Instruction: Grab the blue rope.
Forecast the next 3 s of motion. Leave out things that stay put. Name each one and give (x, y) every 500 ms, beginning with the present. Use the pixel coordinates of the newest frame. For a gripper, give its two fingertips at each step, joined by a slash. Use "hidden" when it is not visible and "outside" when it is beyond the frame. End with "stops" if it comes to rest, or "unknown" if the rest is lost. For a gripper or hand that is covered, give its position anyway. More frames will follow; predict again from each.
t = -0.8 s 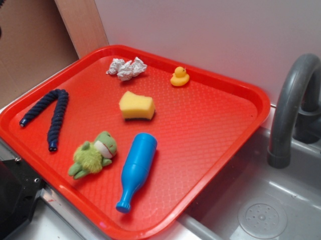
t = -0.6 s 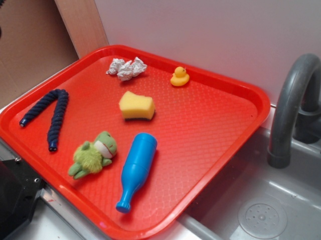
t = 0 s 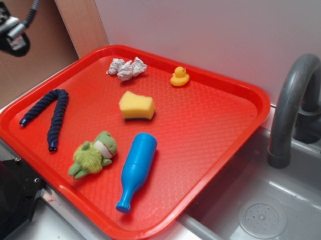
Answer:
black robot gripper: (0, 49)/(14, 53) (6, 65)/(34, 69) (23, 94)/(50, 97) (33, 115)/(57, 118) (38, 126)/(55, 128) (41, 127)/(52, 130) (47, 126)/(57, 130)

